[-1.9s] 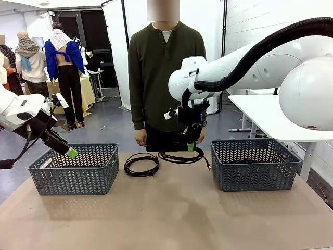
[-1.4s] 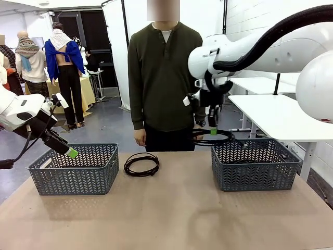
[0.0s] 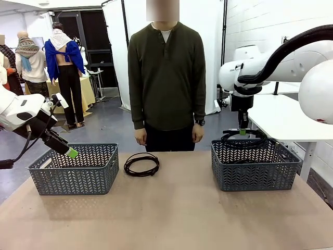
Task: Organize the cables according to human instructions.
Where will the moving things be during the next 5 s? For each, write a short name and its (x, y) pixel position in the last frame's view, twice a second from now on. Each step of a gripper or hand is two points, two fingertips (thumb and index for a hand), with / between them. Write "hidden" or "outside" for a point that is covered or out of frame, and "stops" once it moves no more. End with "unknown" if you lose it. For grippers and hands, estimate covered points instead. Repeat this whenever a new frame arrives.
coiled black cable: (246, 140) (246, 141) (246, 142) (246, 151) (244, 164) stops
robot's right gripper: (243, 133)/(243, 134) (242, 133)/(242, 135) (240, 135)/(241, 137) (240, 138)/(241, 140) (239, 137)/(243, 141) (238, 134)/(246, 142) (239, 134)/(247, 142) (239, 133)/(246, 141) (234, 128)/(237, 136) (229, 137)/(227, 148) (225, 148)/(222, 162)

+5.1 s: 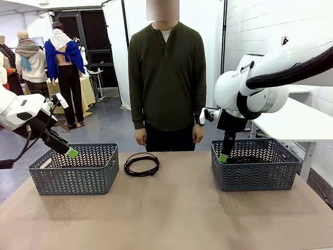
hand on the left: (145, 143)/(145, 146) (145, 143)/(145, 146) (142, 143)/(142, 147) (129, 144)/(127, 149) (111, 139)/(104, 143) (113, 138)/(104, 143) (113, 138)/(104, 143) (112, 138)/(104, 143) stops
hand on the right: (194, 140)/(194, 143) (194, 141)/(194, 143) (194, 141)/(194, 143) (196, 141)/(196, 143) (201, 140)/(200, 143) (208, 141)/(208, 144) (211, 143)/(211, 145) (207, 142)/(207, 144) (202, 141)/(202, 143) (197, 140)/(197, 143) (196, 140)/(196, 143)
robot's left gripper: (75, 155)/(66, 145) (75, 155)/(66, 145) (75, 155)/(66, 145) (75, 155)/(66, 145) (75, 155)/(66, 145) (75, 155)/(66, 145) (75, 155)/(66, 145) (75, 155)/(66, 145) (75, 155)/(66, 145) (89, 152)/(81, 141) (111, 144)/(101, 135)

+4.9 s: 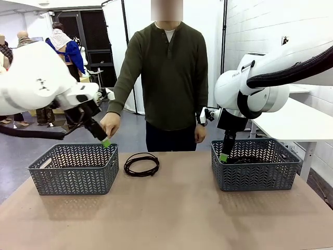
robot's left gripper: (108, 145)/(98, 137) (125, 145)/(111, 138) (128, 145)/(114, 138) (128, 145)/(114, 138) (135, 143)/(120, 138) (152, 148)/(136, 144) (160, 159)/(144, 155) (160, 161)/(144, 156) (161, 161)/(145, 156) (161, 162)/(144, 157) (161, 163)/(143, 160)

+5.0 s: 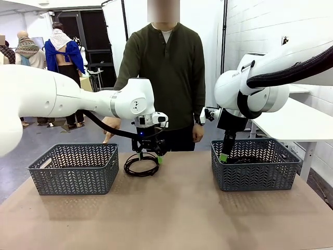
robot's left gripper: (161, 163)/(143, 160) (166, 163)/(148, 161) (167, 164)/(149, 163) (167, 164)/(149, 163) (167, 165)/(149, 164) (167, 166)/(149, 165) (168, 164)/(150, 164) (168, 166)/(150, 165) (168, 167)/(151, 166) (168, 169)/(153, 168) (164, 169)/(157, 169)

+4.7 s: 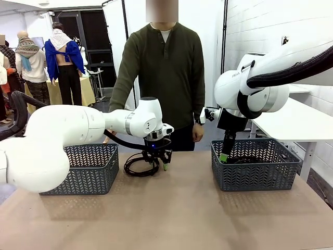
coiled black cable: (142, 165) (142, 165) (143, 164) (142, 153) (139, 139) (131, 123) (118, 114) (113, 115) (110, 118) (107, 121) (98, 127)
hand on the left: (111, 137)/(104, 143) (111, 137)/(104, 143) (111, 137)/(104, 143) (112, 136)/(100, 136) (139, 141)/(139, 144) (142, 141)/(142, 143) stops
robot's left gripper: (166, 169)/(155, 169) (162, 169)/(159, 168) (162, 167)/(160, 167) (161, 153)/(159, 153) (160, 142)/(158, 141) (148, 131)/(146, 130) (130, 120)/(129, 119) (111, 131)/(110, 130) (113, 131)/(113, 131) (114, 131)/(113, 130) (99, 132)/(99, 131)

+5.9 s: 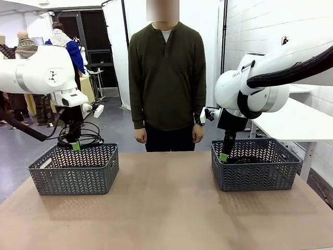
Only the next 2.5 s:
coiled black cable: (80, 139) (78, 145) (78, 145) (78, 171) (78, 176) (78, 176)
robot's left gripper: (77, 150)/(78, 149) (75, 157)/(76, 155) (74, 157)/(75, 155) (73, 158)/(76, 154) (72, 156)/(77, 147) (72, 155)/(77, 145)

